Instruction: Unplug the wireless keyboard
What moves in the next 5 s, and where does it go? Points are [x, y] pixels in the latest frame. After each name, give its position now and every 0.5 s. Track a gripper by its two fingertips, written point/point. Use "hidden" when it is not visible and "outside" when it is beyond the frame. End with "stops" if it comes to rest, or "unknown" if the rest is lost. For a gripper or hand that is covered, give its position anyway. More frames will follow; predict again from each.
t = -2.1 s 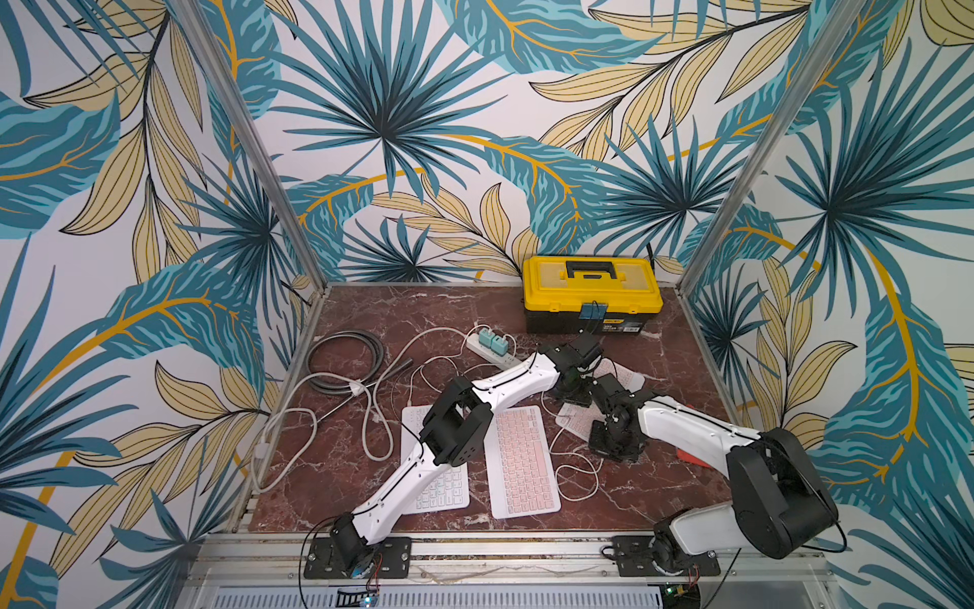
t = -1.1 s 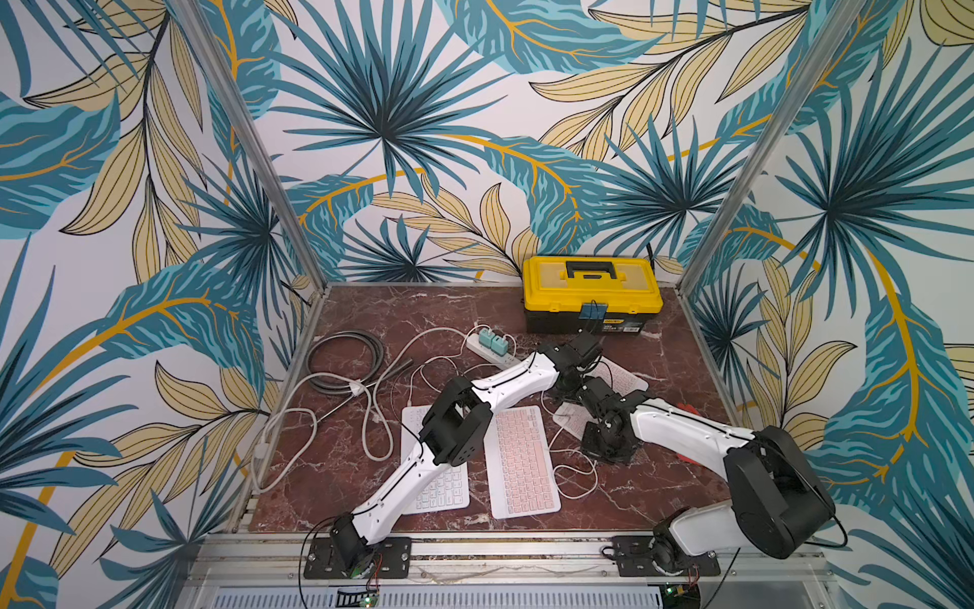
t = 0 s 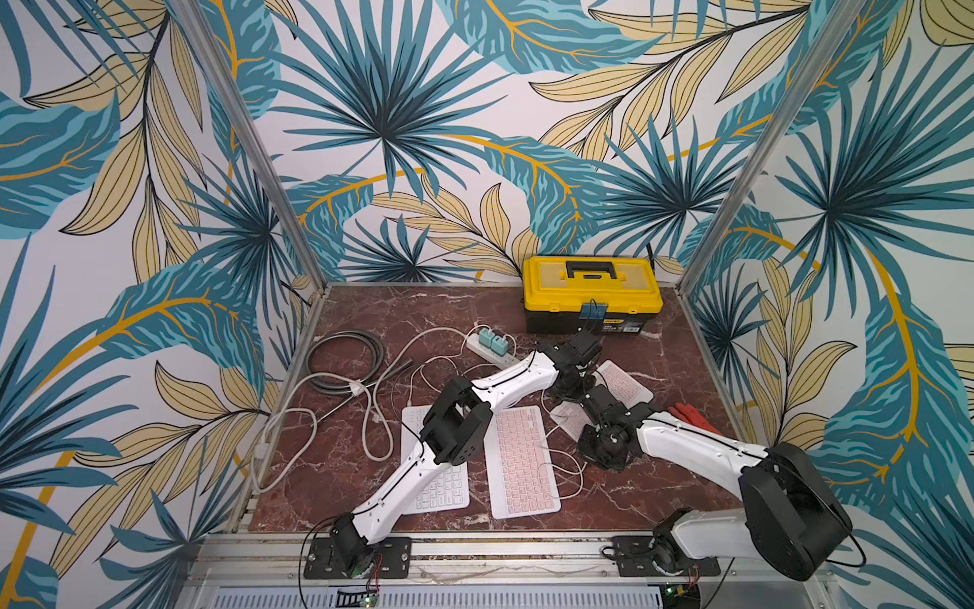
robot's left gripper: [577, 401]/[591, 404] [579, 401]/[593, 404] [580, 403]/[594, 405] [580, 404]/[594, 405] [565, 399]/[580, 401] [568, 415]/[581, 422] [568, 437]/[581, 448] [573, 445]/[585, 457] [571, 458]/[584, 471] stops
robot's right gripper: [586, 460]/[589, 461] [579, 455]/[588, 463] [588, 451]/[597, 457] [602, 439]/[610, 446] [609, 422]/[619, 428] [596, 414]/[606, 417] [600, 415]/[610, 419] [610, 407]/[618, 413] stops

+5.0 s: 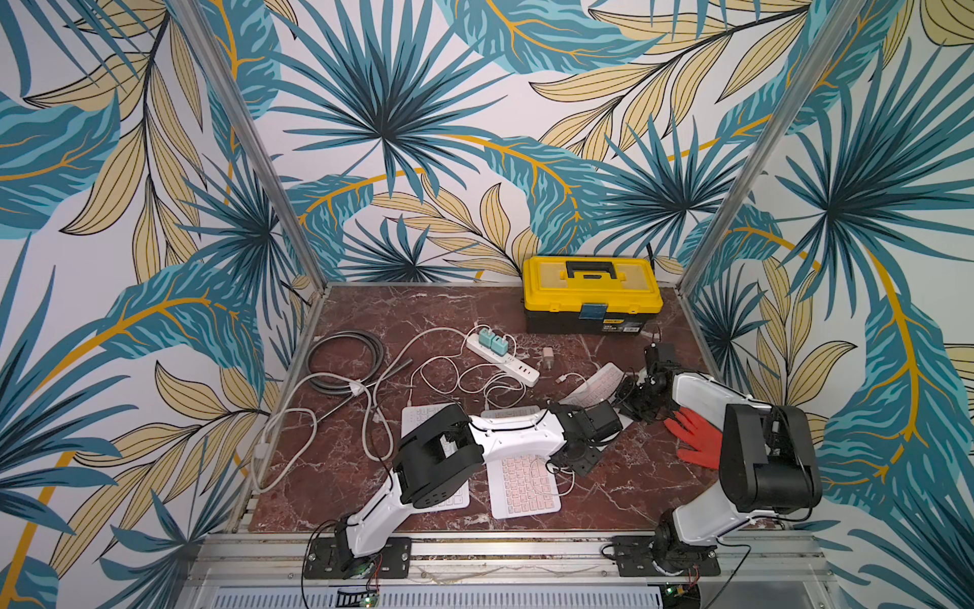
robot's left gripper: [574, 453]/[586, 465] [578, 453]/[589, 464] [582, 457]/[589, 464] [586, 461]/[588, 463] [571, 462]/[573, 464] [589, 453]/[591, 455] [589, 452]/[603, 461] [547, 387]/[564, 391] [483, 361]/[499, 360] [468, 345]/[481, 340] [477, 341]/[491, 333]
robot's right gripper: [613, 406]/[620, 412] [614, 406]/[620, 412] [613, 406]/[620, 412] [615, 406]/[620, 411] [618, 402]/[623, 407] [621, 403]/[629, 409] [624, 397]/[633, 404] [616, 392]/[625, 397] [575, 370]/[583, 373] [525, 344]/[534, 344] [501, 336]/[513, 333]

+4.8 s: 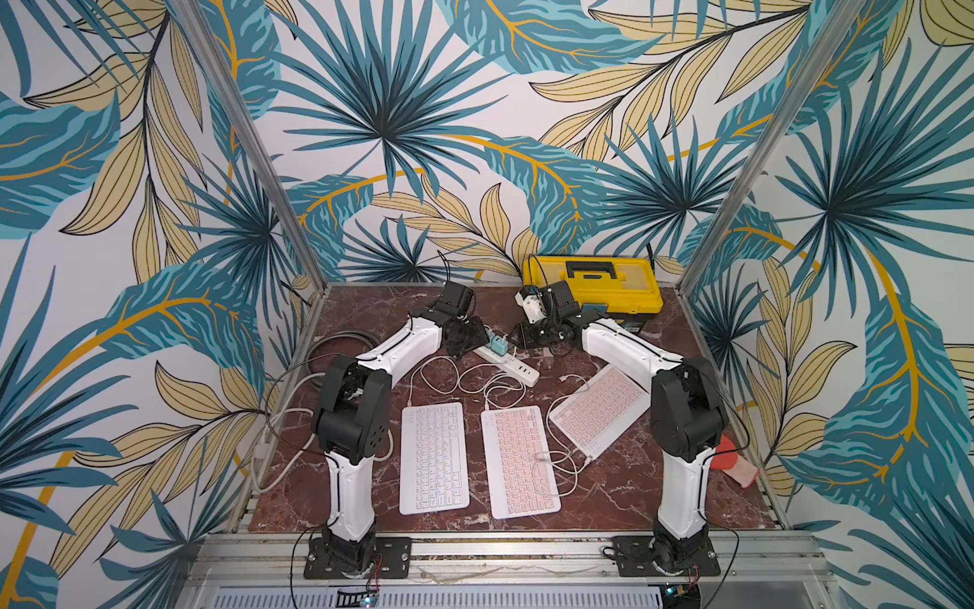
robot's right gripper: [509, 339]/[519, 337] [496, 340]/[508, 335] [496, 346]/[506, 340] [497, 347]/[504, 343] stops

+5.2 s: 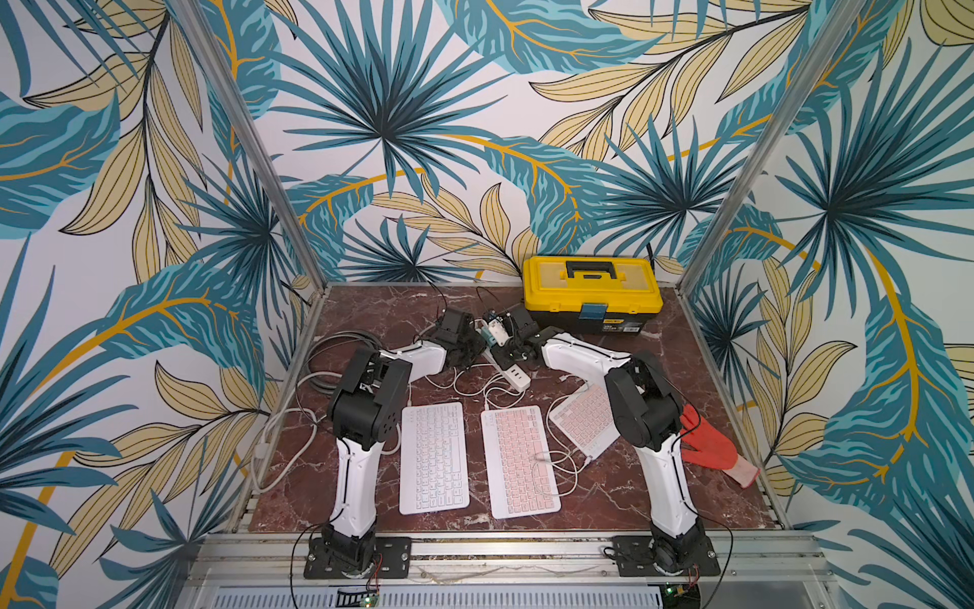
teal USB charger: [498, 346] [498, 344] [498, 343] [510, 339] [518, 333] [520, 324] [520, 322] [519, 321] [520, 322] [520, 327] [510, 336]
robot's left gripper: [481, 353]/[485, 348] [481, 353]/[485, 348] [480, 353]/[485, 348] [474, 359]/[484, 350] [496, 314]/[508, 306] [507, 320]/[516, 316] [512, 326]/[517, 325] [514, 327]/[517, 326] [515, 328]/[518, 327] [514, 332]/[518, 331] [503, 340]/[507, 338]
robot's right gripper: [494, 354]/[501, 349] [496, 352]/[502, 348] [491, 351]/[498, 348] [510, 349]/[517, 346] [513, 348]/[519, 346] [512, 336]/[515, 334] [509, 336]/[511, 334] [510, 336]/[510, 335] [510, 338]/[510, 337] [515, 340]/[514, 340] [531, 343]/[534, 346]

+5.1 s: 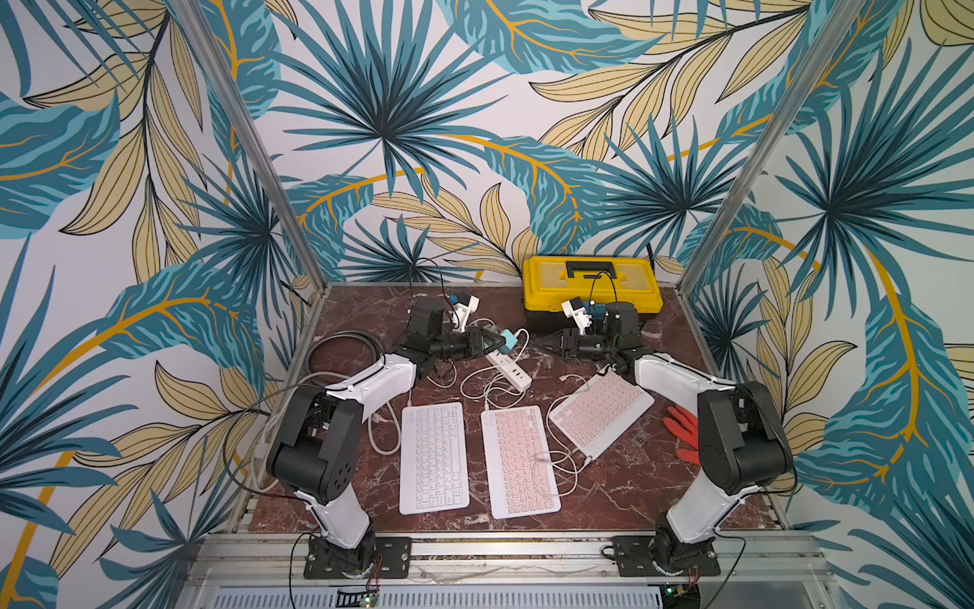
teal USB charger: [508, 338] [505, 338] [508, 347] [510, 350] [511, 351] [513, 352] [514, 357] [511, 365] [495, 369] [473, 361] [470, 365]
robot's left gripper: [499, 342]/[504, 340] [497, 342]/[504, 342] [501, 352]/[509, 353] [504, 354]/[511, 355] [505, 355]/[512, 357] [508, 359]/[522, 361] [514, 357]/[521, 358] [514, 370]/[521, 371] [500, 371]/[507, 372] [475, 362]/[482, 360] [477, 367]/[484, 364]
robot's right gripper: [535, 344]/[539, 347] [536, 338]/[542, 344] [522, 338]/[529, 345] [515, 339]/[520, 344] [515, 343]/[516, 344] [515, 343]/[516, 344] [515, 344]/[516, 345] [530, 349]/[530, 350] [553, 340]/[554, 341] [550, 344]/[551, 345] [531, 354]/[532, 354]

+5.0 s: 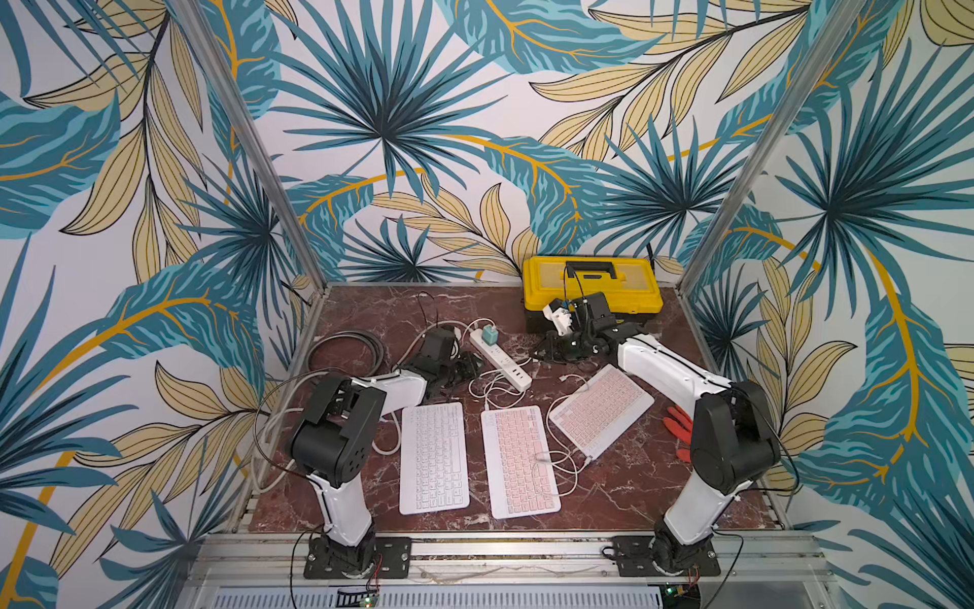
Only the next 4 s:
robot's left gripper: [477, 367]/[484, 364] [481, 369]/[488, 366] [477, 372]/[487, 365] [465, 372]/[480, 361] [453, 372]/[468, 361] [453, 416]/[470, 407] [450, 426]/[468, 418] [456, 431]/[472, 426] [457, 430]/[473, 425]
robot's right gripper: [531, 354]/[532, 354] [529, 359]/[530, 358] [530, 368]/[533, 367] [534, 372]/[543, 371] [538, 363]/[549, 361] [501, 397]/[511, 395] [485, 408]/[497, 407] stops

